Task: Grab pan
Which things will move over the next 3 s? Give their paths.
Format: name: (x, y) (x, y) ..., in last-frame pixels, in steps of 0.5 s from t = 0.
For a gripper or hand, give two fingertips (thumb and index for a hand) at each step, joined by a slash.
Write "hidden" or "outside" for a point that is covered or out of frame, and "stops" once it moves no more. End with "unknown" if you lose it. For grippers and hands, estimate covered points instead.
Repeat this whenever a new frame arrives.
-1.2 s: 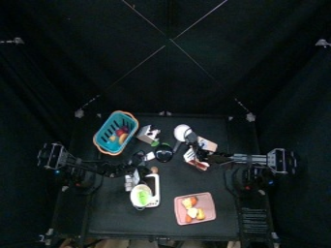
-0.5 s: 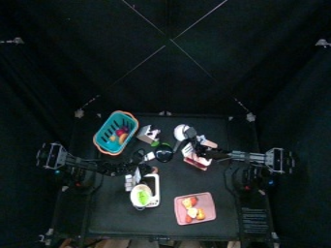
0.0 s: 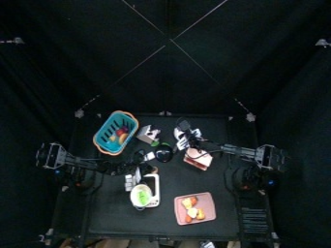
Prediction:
right gripper: (178, 148)/(194, 134) (181, 133)/(194, 127) (181, 126)/(187, 127) stops
hand: outside (202, 245)/(217, 236) (201, 237)/(216, 226) stops

